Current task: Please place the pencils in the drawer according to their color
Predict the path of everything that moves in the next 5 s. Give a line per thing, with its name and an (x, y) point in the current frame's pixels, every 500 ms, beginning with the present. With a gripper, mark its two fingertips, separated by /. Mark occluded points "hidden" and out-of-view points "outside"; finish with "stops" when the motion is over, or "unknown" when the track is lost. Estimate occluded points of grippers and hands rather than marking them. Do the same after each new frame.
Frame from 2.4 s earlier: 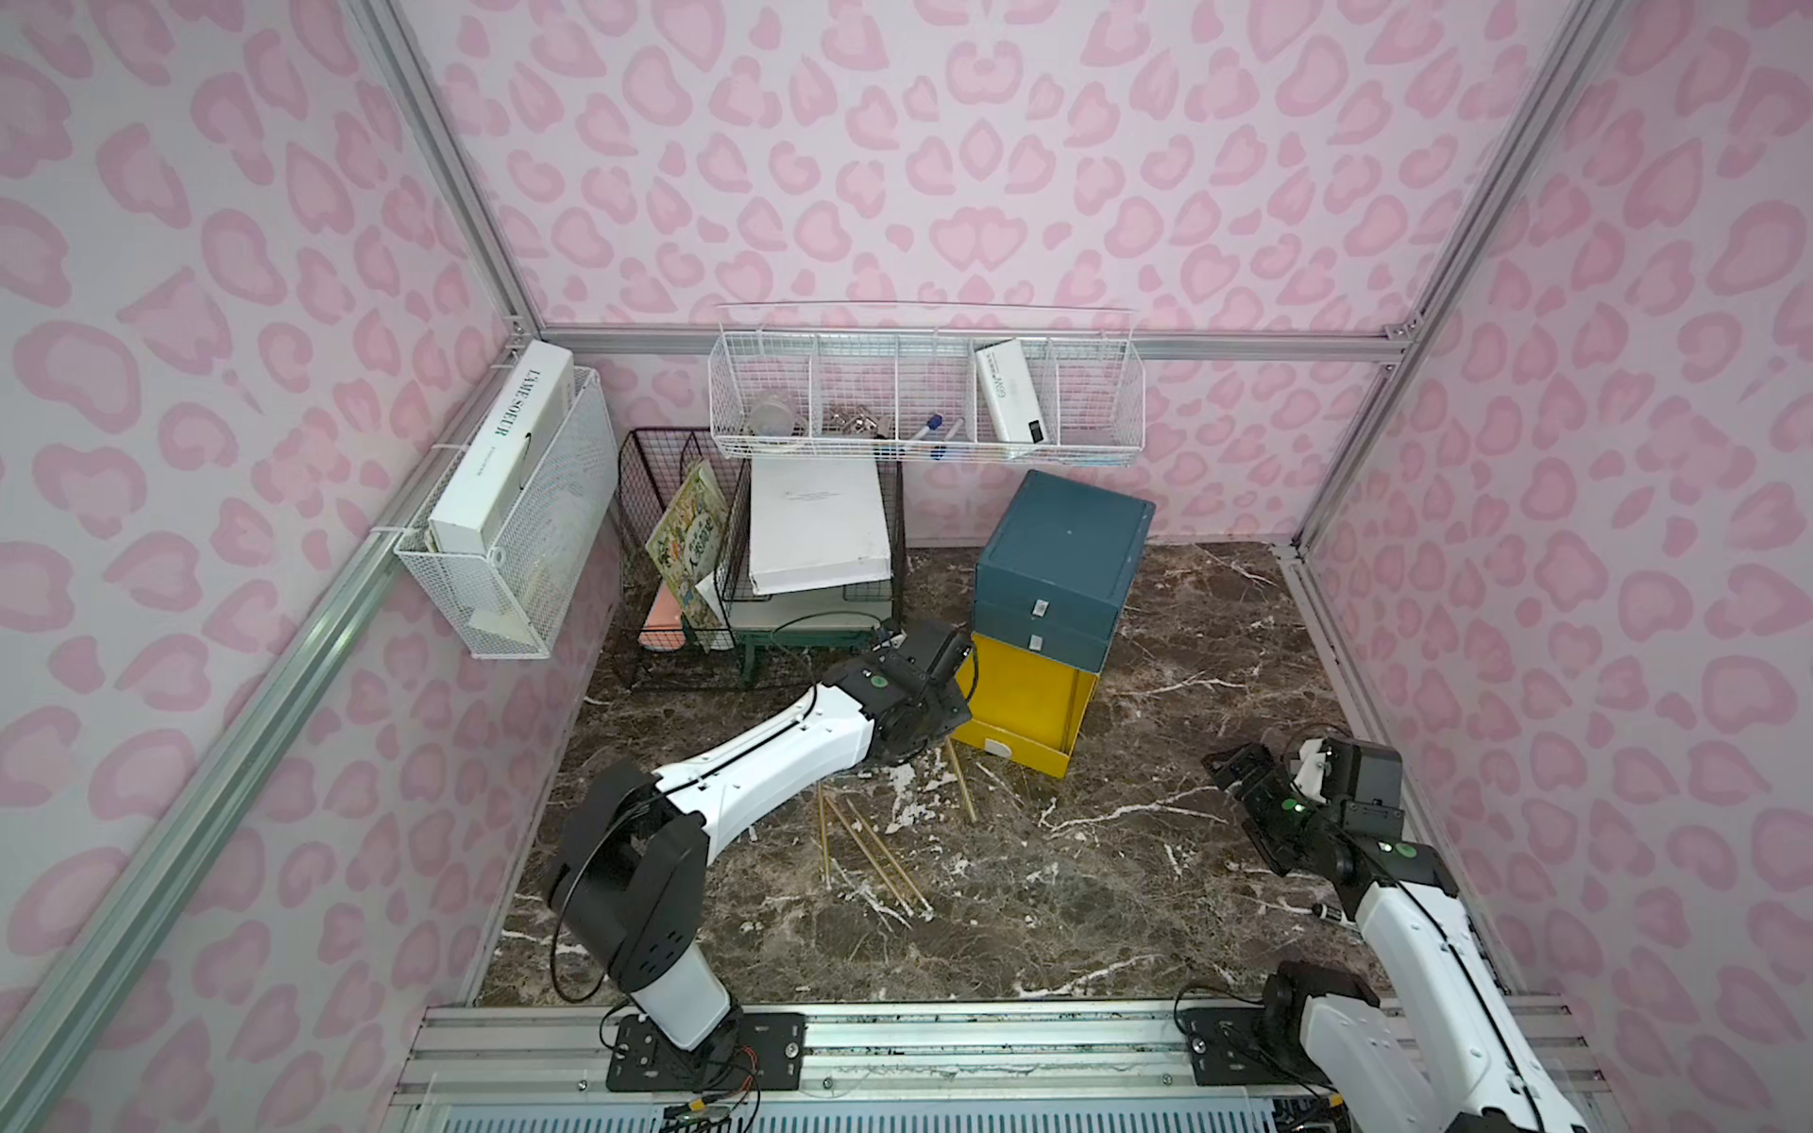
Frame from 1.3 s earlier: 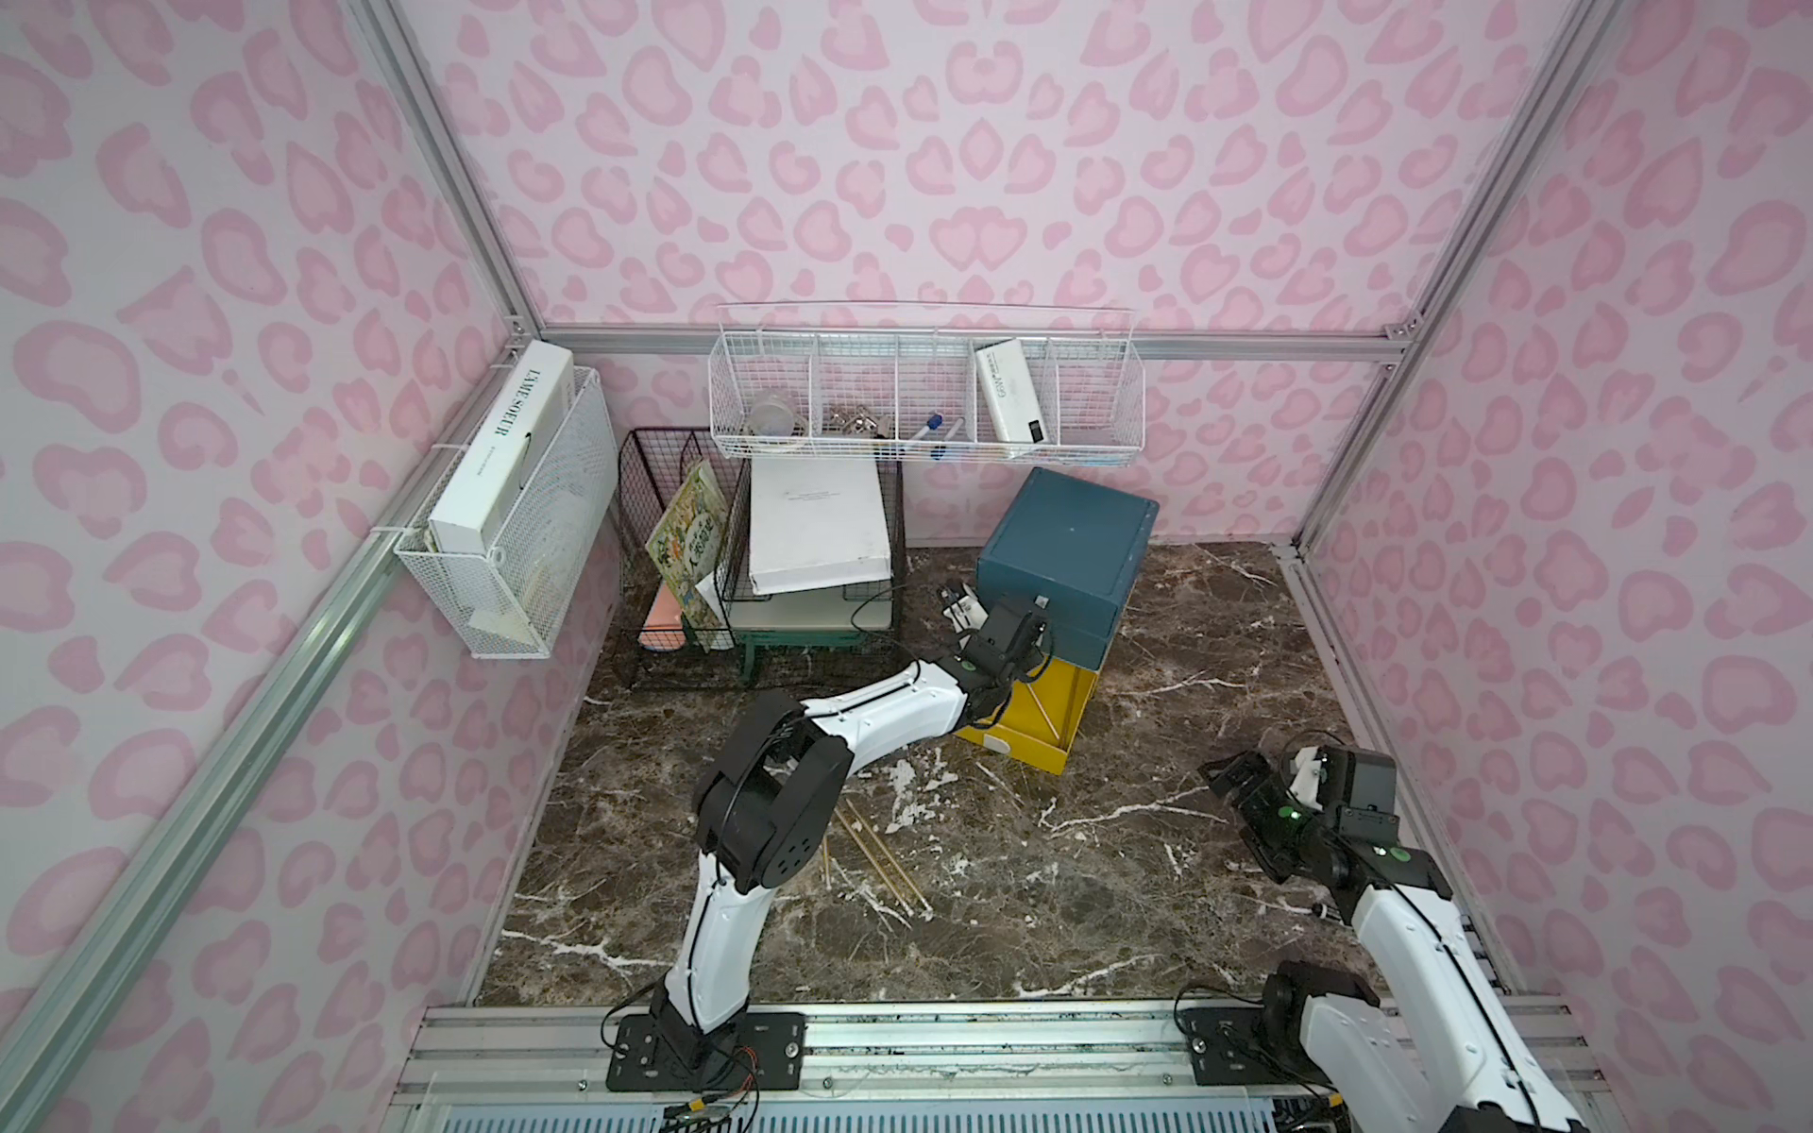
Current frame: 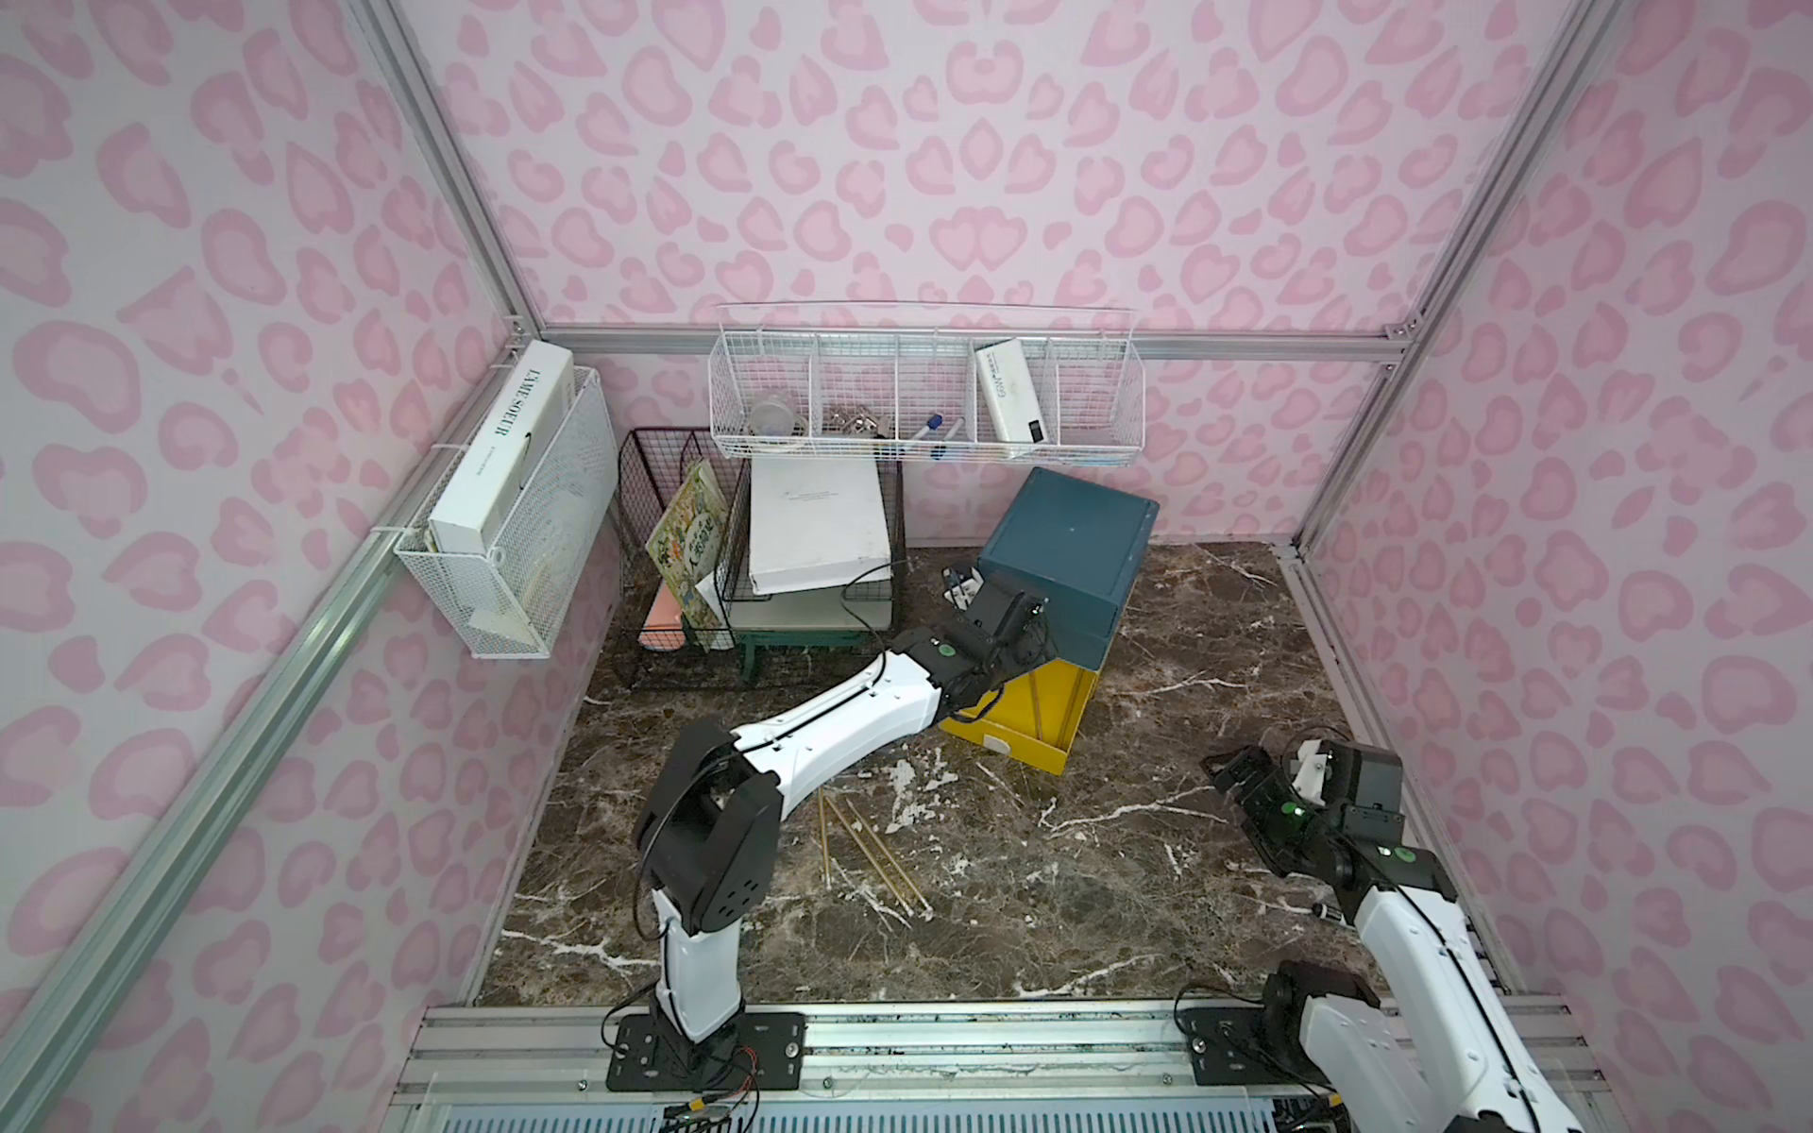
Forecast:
yellow pencil: (895, 864) (895, 864) (895, 864) (895, 864) (895, 864) (943, 836) (989, 830) (990, 814) (992, 799) (1017, 722) (1037, 702)
left gripper: (1020, 668)/(1040, 671) (961, 736)/(980, 736) (885, 839)/(908, 829) (877, 855)/(896, 846) (881, 858)/(892, 853) (932, 833)/(943, 827) (977, 821)/(989, 819) (982, 804)/(993, 802) (986, 787)/(997, 785) (1009, 711)/(1020, 708) (1028, 694)/(1040, 691)

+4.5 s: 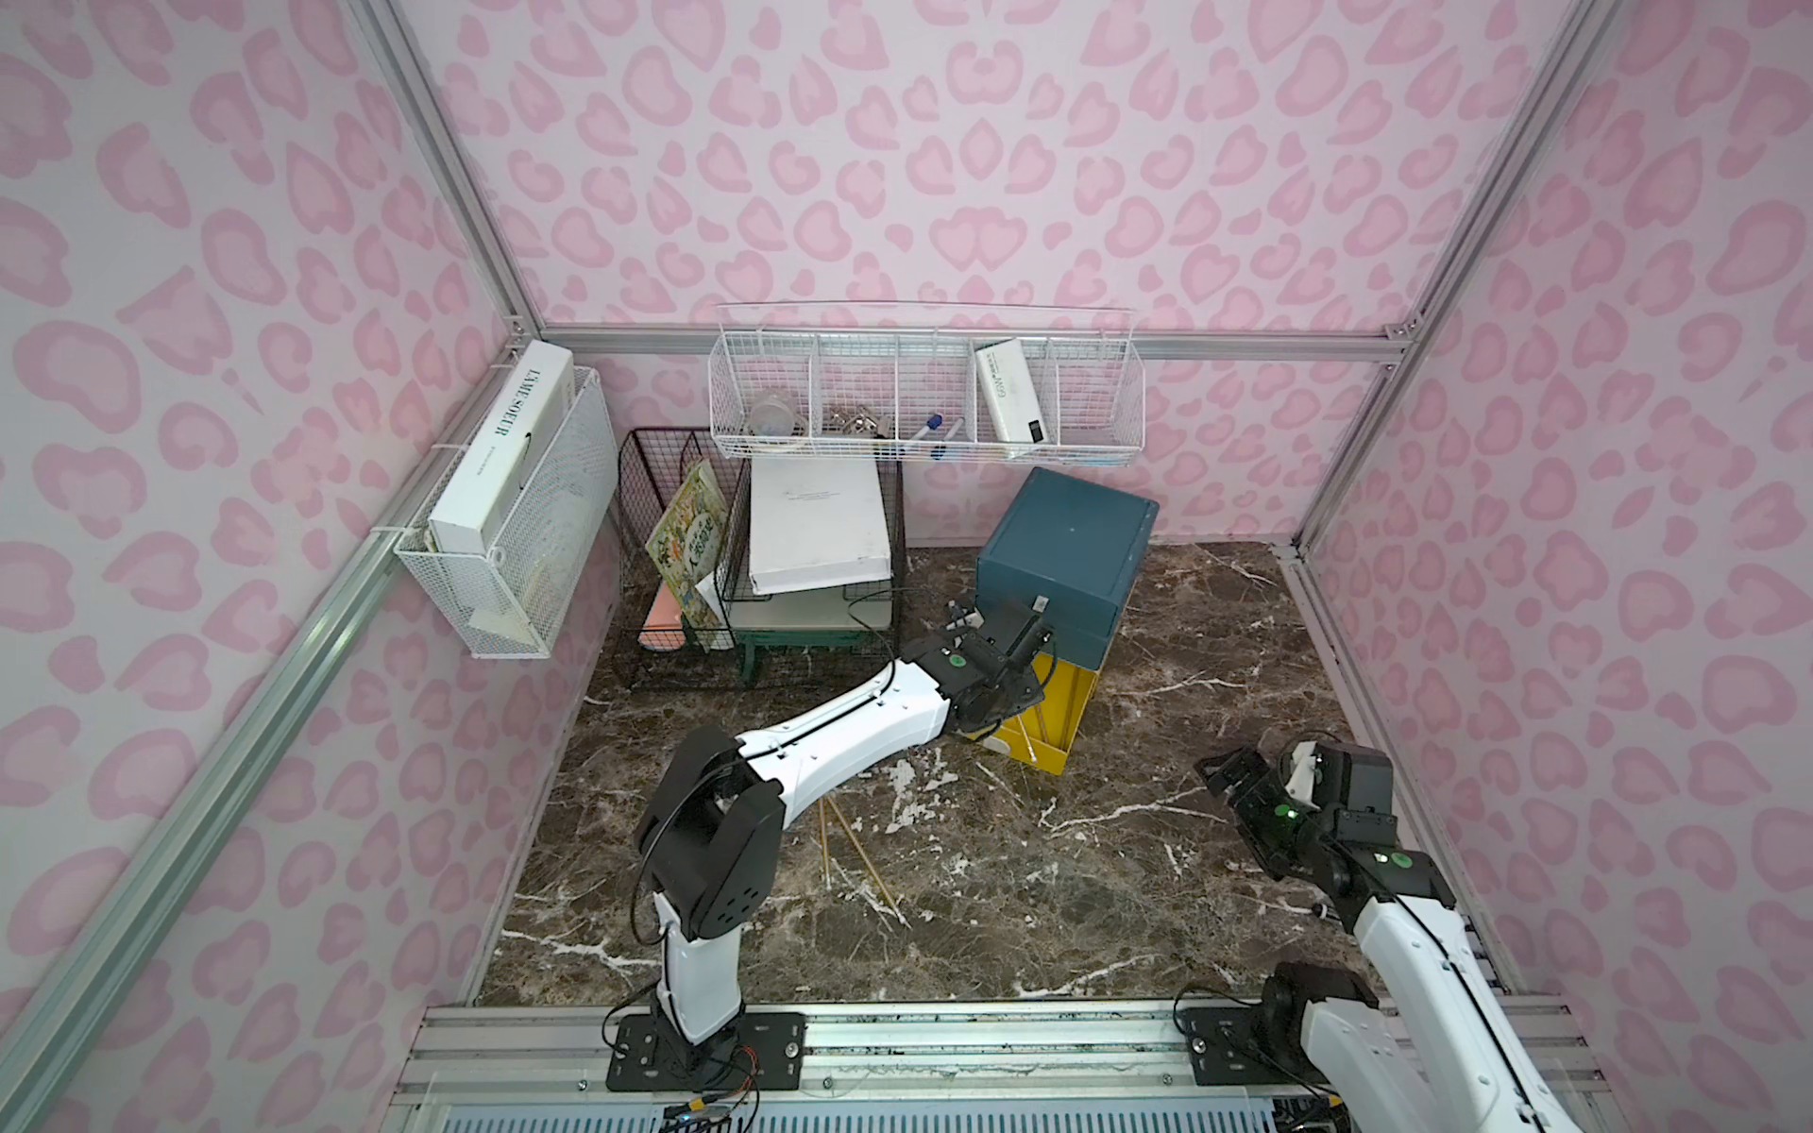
left gripper: (1009, 711)/(1020, 708) (1028, 694)/(1040, 691) (1031, 705)/(1042, 702) (1029, 705)/(1047, 700) (1029, 693)/(1052, 690) (1019, 690)/(1042, 687) (1021, 693)/(1044, 690) (1030, 690)/(1052, 687) (1002, 707)/(1023, 701) (947, 760)/(968, 750) (886, 827)/(910, 816)

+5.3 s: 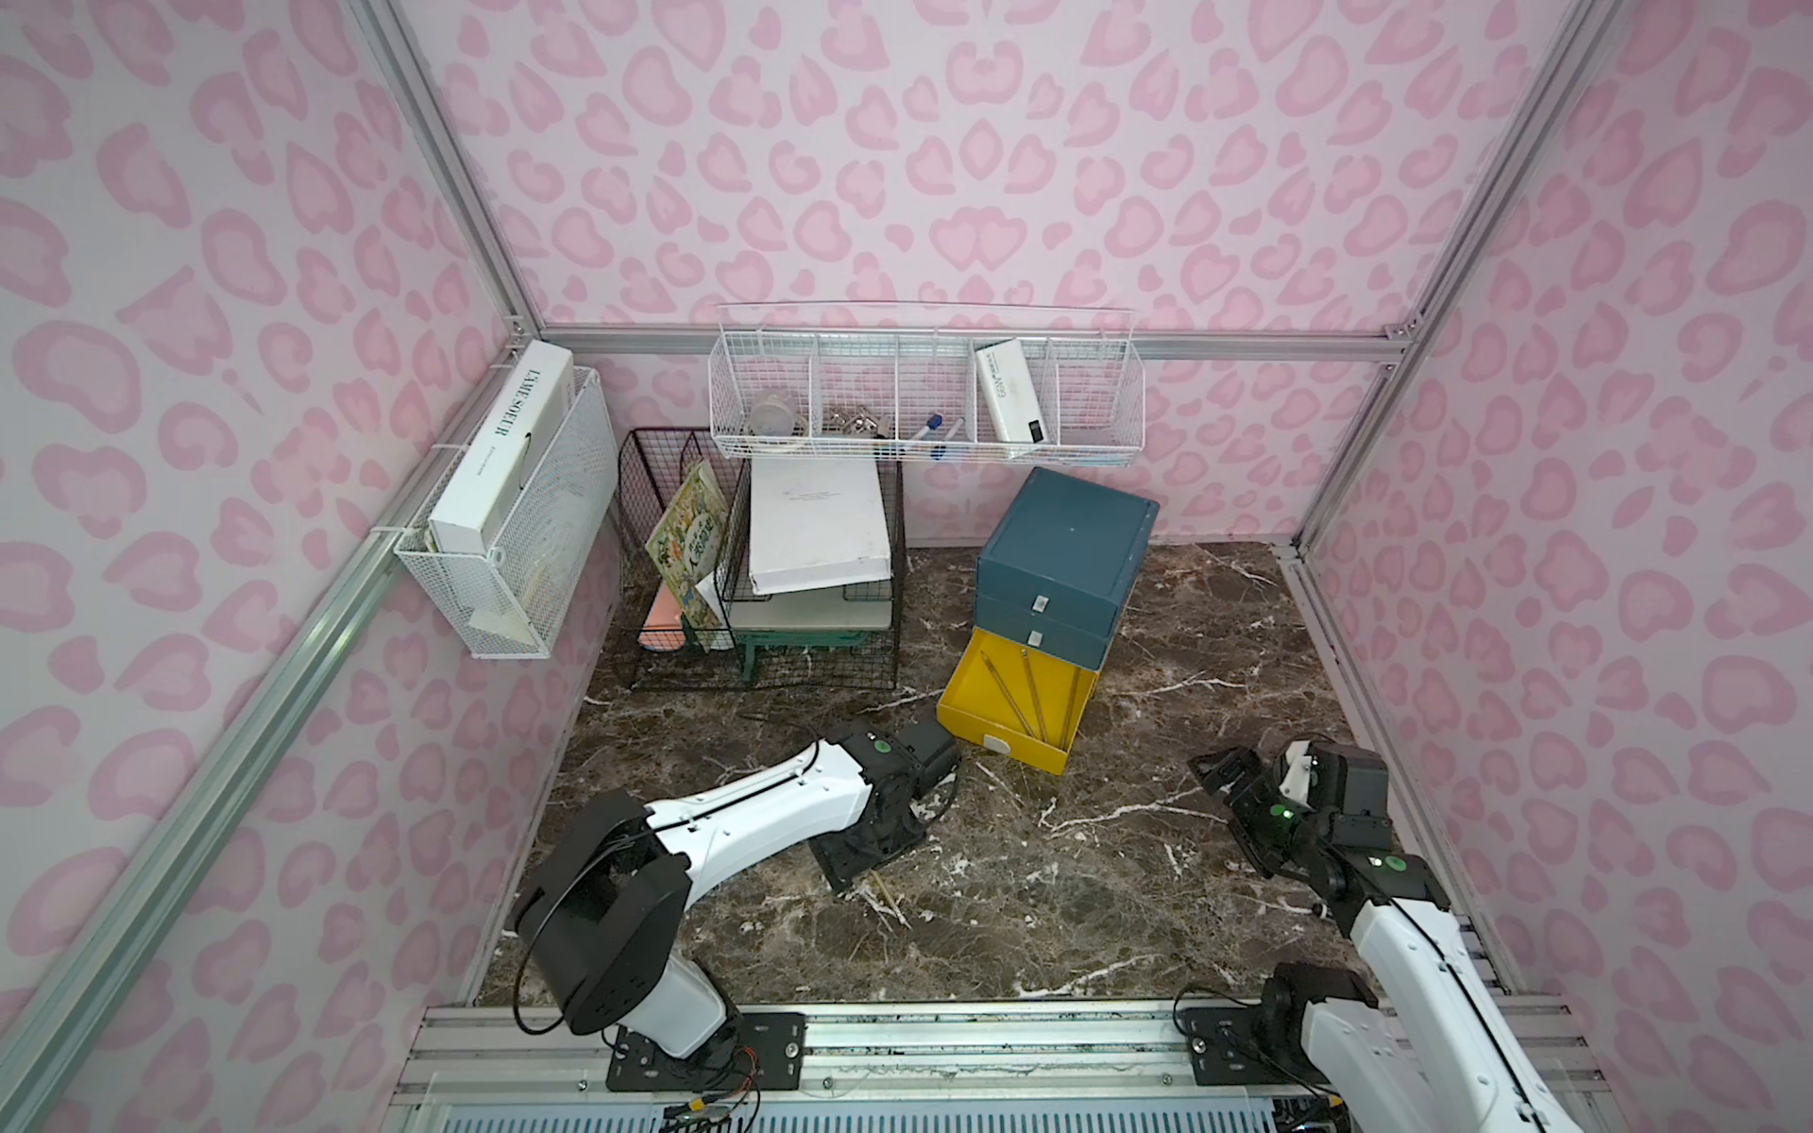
yellow pencil: (867, 861) (867, 861) (873, 861) (878, 861) (910, 809) (971, 754) (1028, 702) (1040, 705) (1034, 708) (1016, 703) (1006, 700)
left gripper: (850, 867)/(875, 855) (858, 867)/(877, 857) (868, 865)/(880, 858) (872, 862)/(883, 856) (900, 804)/(911, 799) (962, 745)/(973, 741) (1020, 694)/(1031, 691) (1028, 697)/(1040, 694) (1028, 705)/(1045, 700) (1030, 696)/(1051, 691) (978, 721)/(1001, 714)
right gripper: (1187, 762)/(1212, 790) (1189, 762)/(1214, 790) (1192, 762)/(1215, 790) (1193, 757)/(1215, 786) (1165, 752)/(1190, 782) (1128, 760)/(1153, 791) (1105, 768)/(1130, 799) stops

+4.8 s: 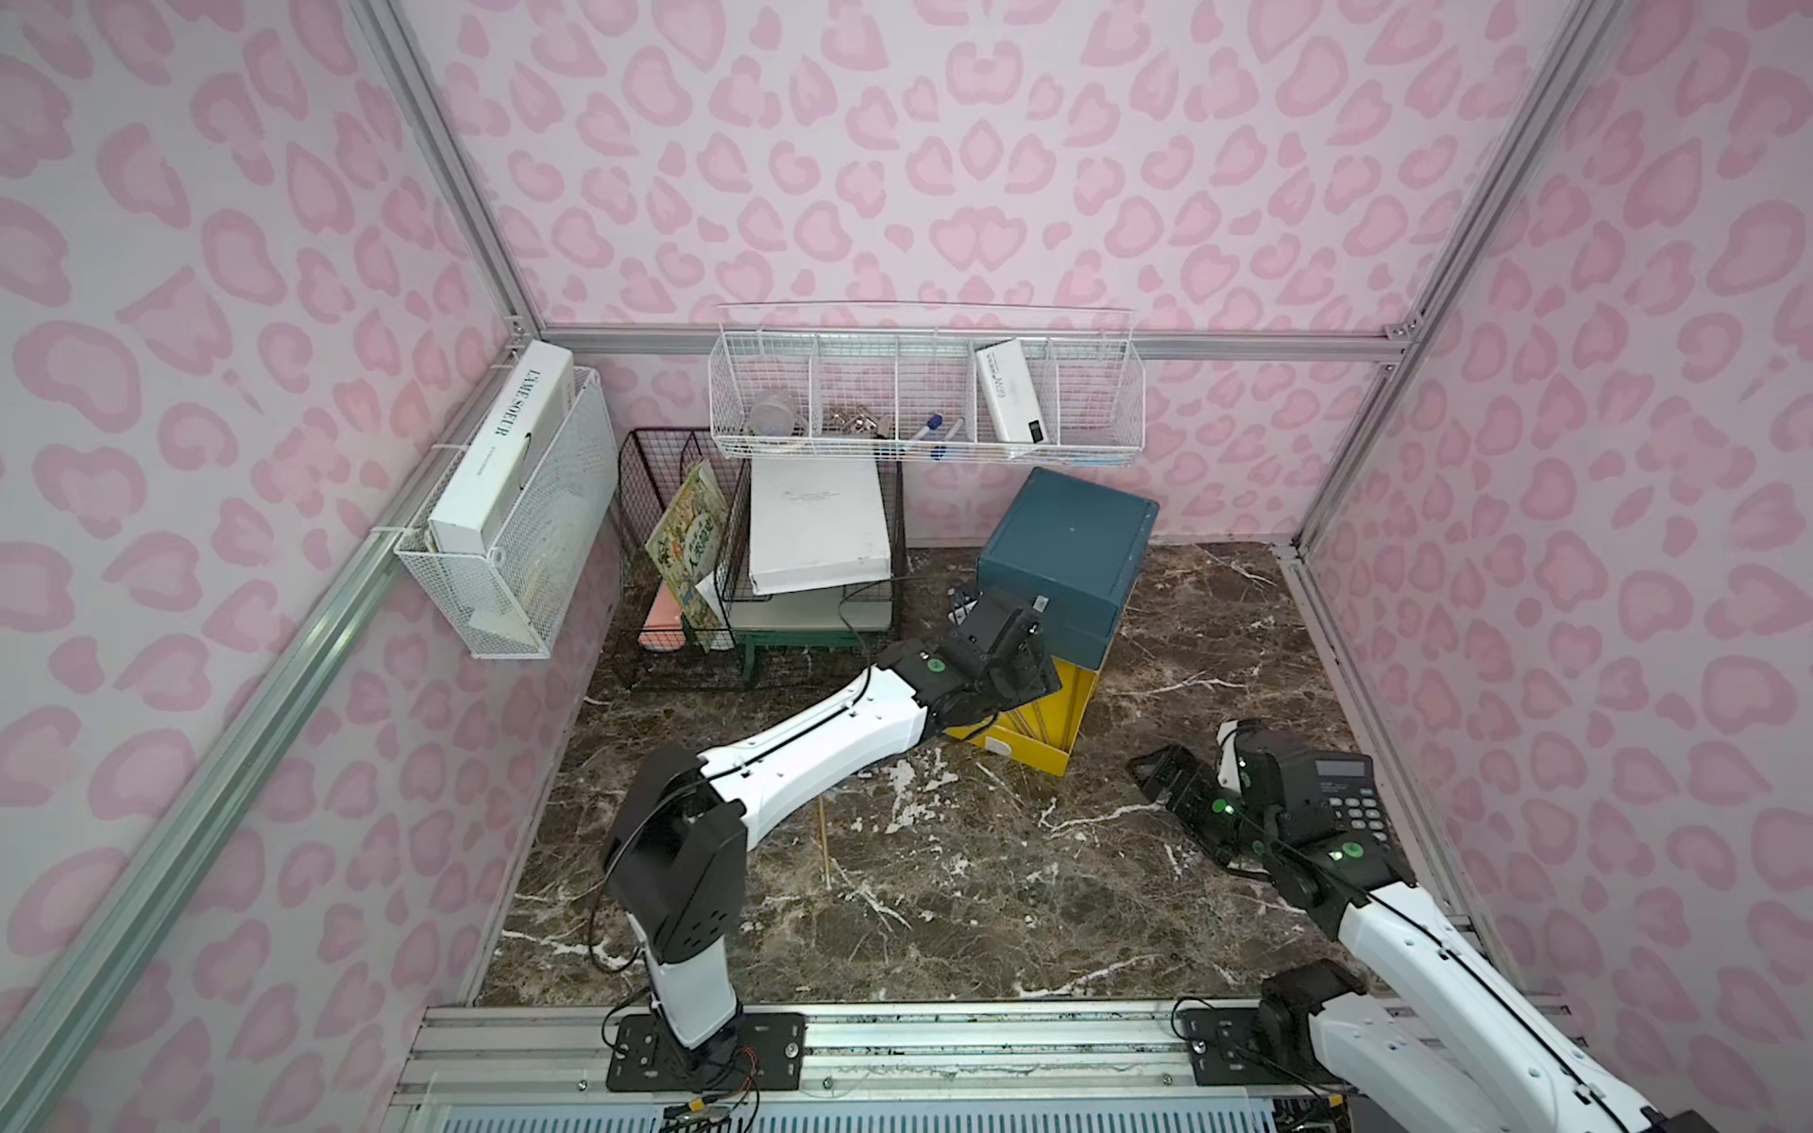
yellow pencil: (824, 836) (824, 836) (824, 836) hidden hidden hidden hidden hidden hidden (1016, 713) (1035, 710)
left gripper: (1031, 691)/(1054, 685) (898, 765)/(921, 756) (839, 841)/(864, 836) (824, 851)/(848, 845) (814, 857)/(834, 852) (819, 851)/(831, 848) (829, 837)/(840, 834) (864, 802)/(875, 799) (940, 748)/(952, 745) (1007, 704)/(1019, 701) (1027, 702)/(1039, 699)
right gripper: (1128, 762)/(1150, 796) (1082, 779)/(1108, 810) (983, 827)/(1009, 870) (956, 838)/(982, 882) (942, 841)/(967, 887) (976, 813)/(1000, 858) (1007, 785)/(1029, 830) (1028, 759)/(1048, 802) (1054, 741)/(1075, 785) (1071, 734)/(1094, 776) (1075, 734)/(1097, 776)

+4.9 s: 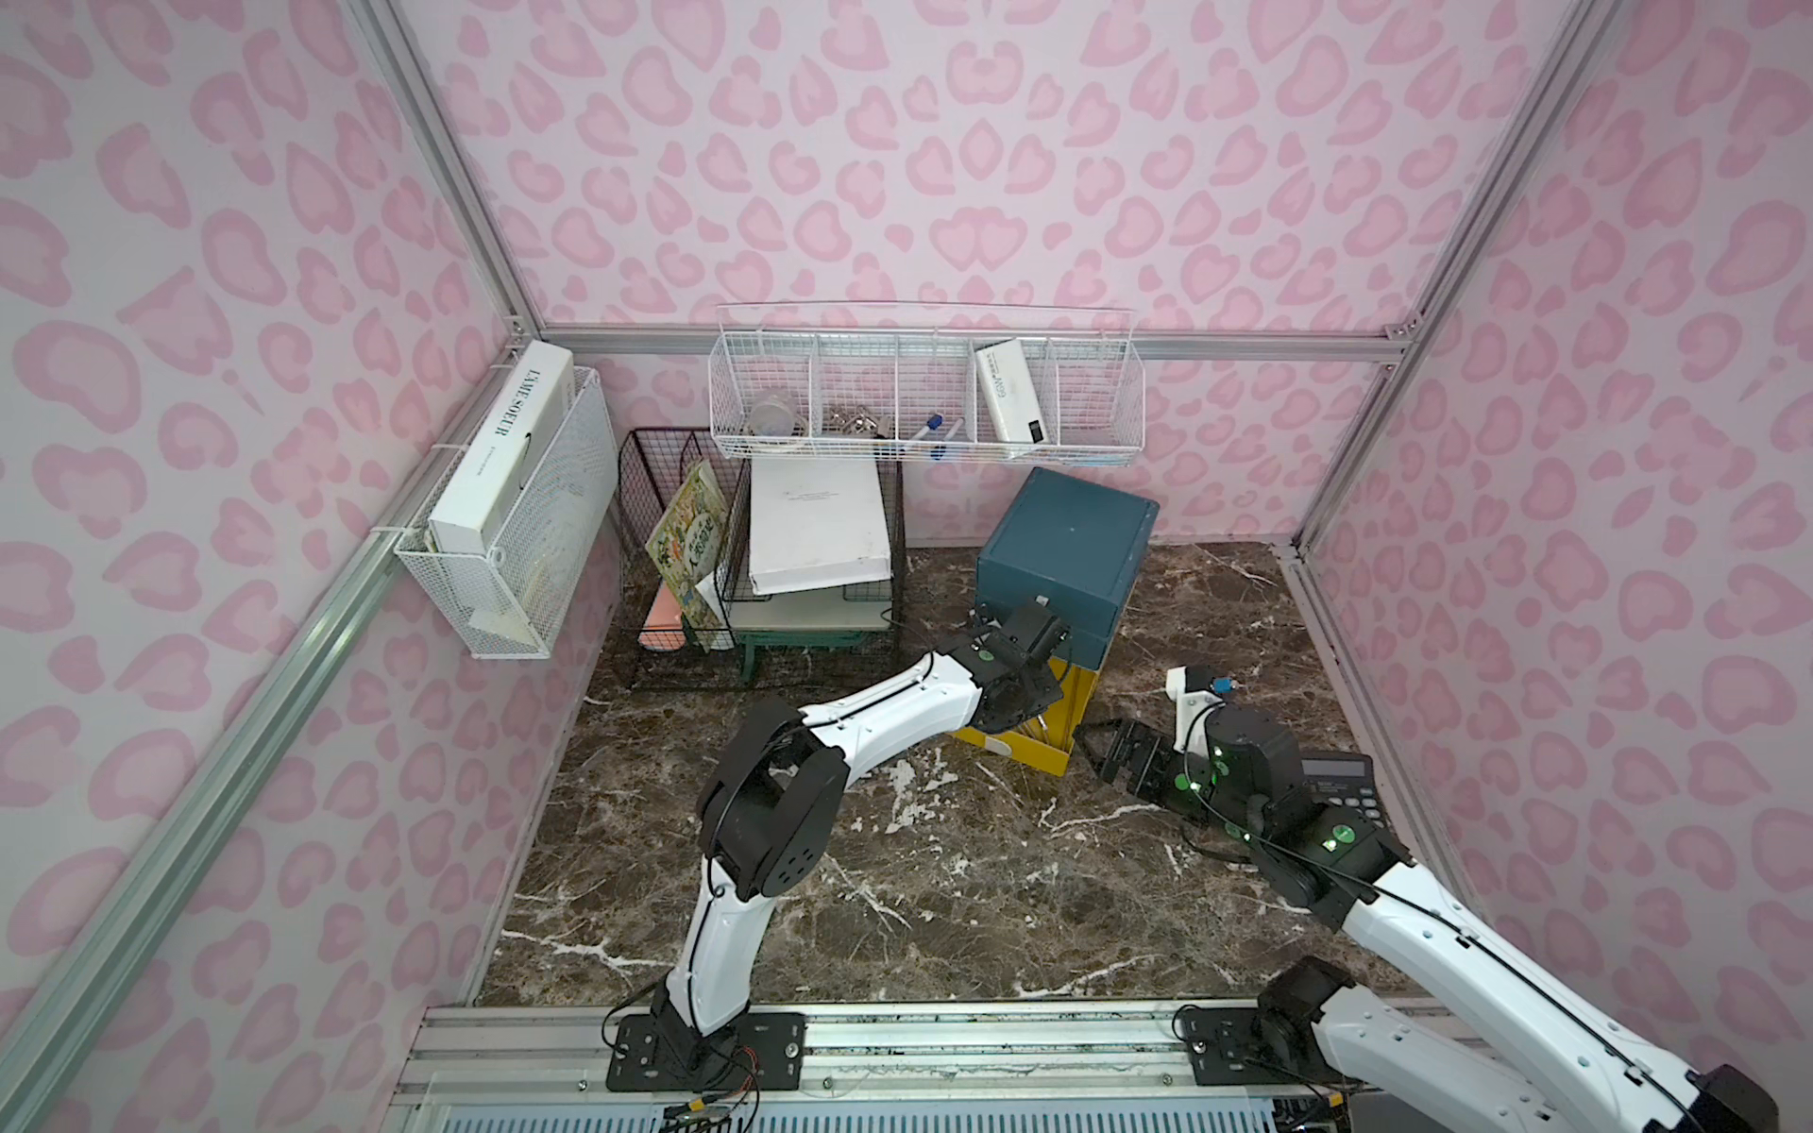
left gripper: (1025, 700)/(1037, 697) (1037, 706)/(1048, 703) (1052, 702)/(1063, 696) (1055, 702)/(1067, 696) (1050, 712)/(1062, 706) (1045, 717)/(1062, 711) (1042, 719)/(1062, 710) (1051, 710)/(1071, 701) (1028, 739)/(1048, 731) (985, 780)/(1004, 778) (999, 764)/(1017, 765)
right gripper: (1074, 734)/(1096, 776) (1077, 734)/(1099, 776) (1077, 734)/(1099, 776) (1077, 734)/(1100, 776) (1079, 734)/(1102, 776) (1079, 736)/(1102, 777) (1080, 737)/(1105, 780) (1083, 741)/(1106, 783) (1089, 751)/(1112, 793) (1094, 763)/(1117, 802) (1097, 765)/(1120, 804)

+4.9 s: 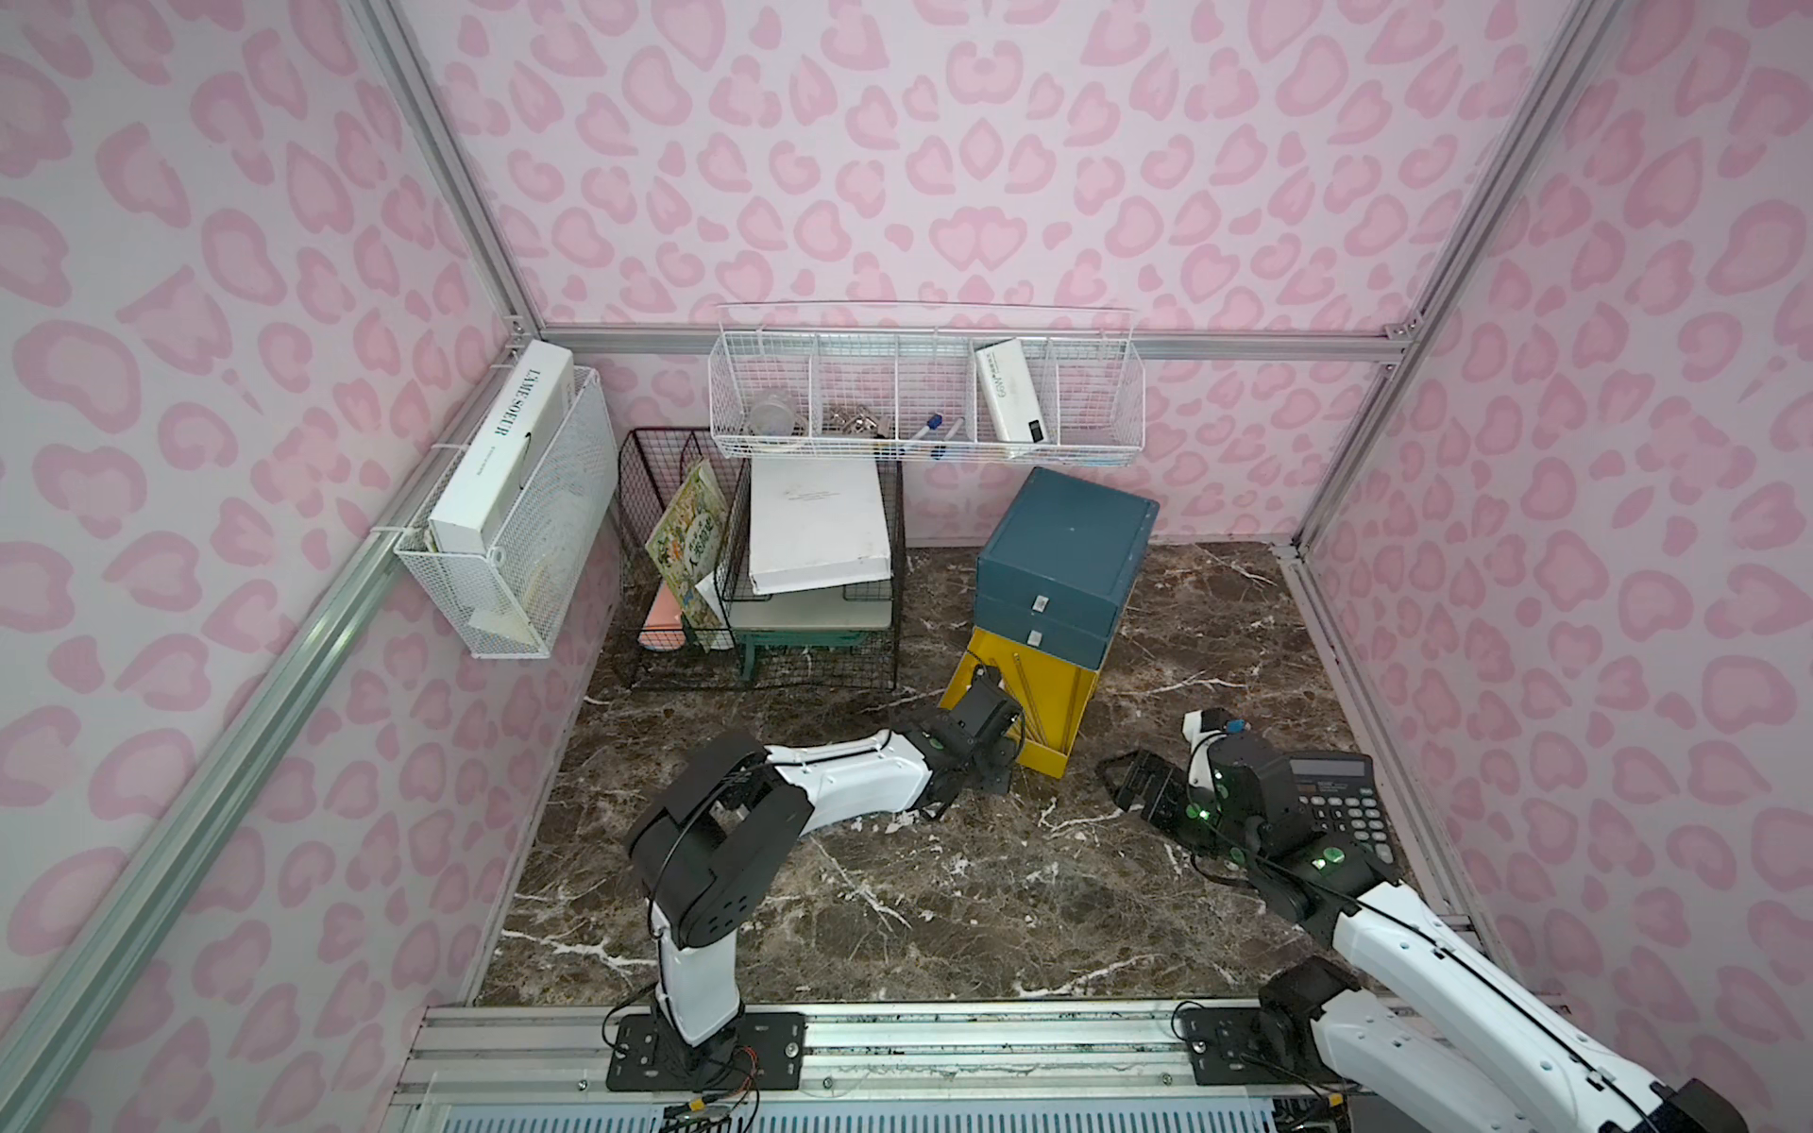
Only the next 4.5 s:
yellow drawer: (1020, 700) (1034, 666) (1040, 651) (1045, 637) stops
left gripper: (994, 773)/(1011, 773) (1020, 728)/(1040, 734) (1023, 711)/(1042, 719) (1034, 694)/(1054, 702) (1025, 683)/(1045, 691) (977, 657)/(1025, 663) (745, 674)/(884, 700) (669, 742)/(776, 745) (730, 726)/(805, 729) (718, 704)/(797, 709)
right gripper: (1096, 765)/(1119, 804) (1099, 768)/(1122, 804) (1102, 779)/(1125, 813) (1105, 779)/(1128, 813) (1108, 773)/(1130, 804) (1156, 680)/(1167, 717) (1246, 651)/(1227, 694) (1258, 714)/(1246, 745) (1215, 711)/(1212, 745) (1210, 708)/(1207, 745)

